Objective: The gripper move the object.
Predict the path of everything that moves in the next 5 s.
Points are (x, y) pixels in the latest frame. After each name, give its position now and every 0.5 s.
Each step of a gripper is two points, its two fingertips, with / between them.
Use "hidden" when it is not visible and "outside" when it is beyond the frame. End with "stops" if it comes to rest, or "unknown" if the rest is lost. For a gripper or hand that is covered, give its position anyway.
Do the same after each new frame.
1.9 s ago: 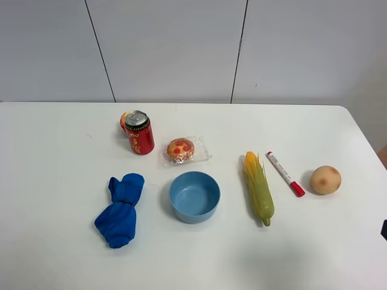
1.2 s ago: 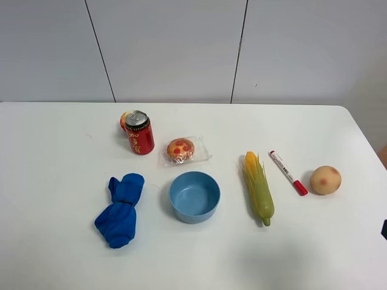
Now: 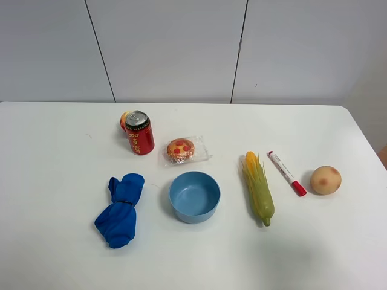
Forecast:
black robot gripper: outside outside outside (319, 163)/(366, 157) (312, 170)/(356, 163) (306, 172)/(347, 163) (302, 174)/(340, 162) (293, 178)/(327, 165) (283, 183)/(314, 170) (275, 186)/(303, 174) (276, 184)/(291, 177)

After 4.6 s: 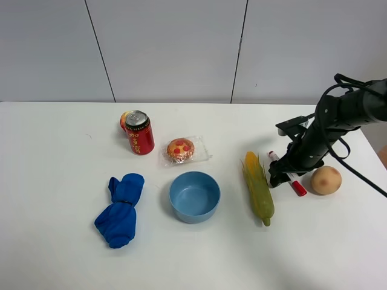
white marker with red cap: (287, 173) (286, 174) (284, 175) (288, 163) (294, 138) (259, 103) (208, 103) (173, 128) (146, 145) (134, 154) (137, 162)
black robot gripper: (273, 186)/(300, 175) (278, 184)/(290, 177) (282, 182)/(286, 178) (285, 170)/(289, 167) (292, 147)/(296, 144) (260, 115)/(264, 112) (208, 124)/(213, 119) (174, 157)/(178, 151) (149, 177)/(152, 171) (137, 183)/(140, 177) (139, 190)/(141, 183)

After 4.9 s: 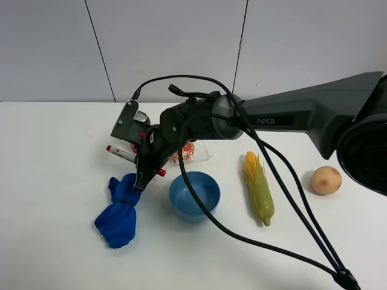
white marker with red cap: (136, 161) (140, 168) (144, 172) (142, 176) (141, 177) (143, 174) (144, 172) (144, 172) (144, 172) (142, 175) (142, 175)
black robot gripper: (139, 190)/(141, 183) (139, 190)/(141, 183) (139, 190)/(141, 182) (137, 188)/(145, 175) (136, 180)/(154, 161) (150, 153)/(174, 133) (179, 134)/(208, 115) (217, 118)/(251, 102) (252, 105)/(291, 90) (288, 107)/(331, 94) (334, 112)/(378, 103)

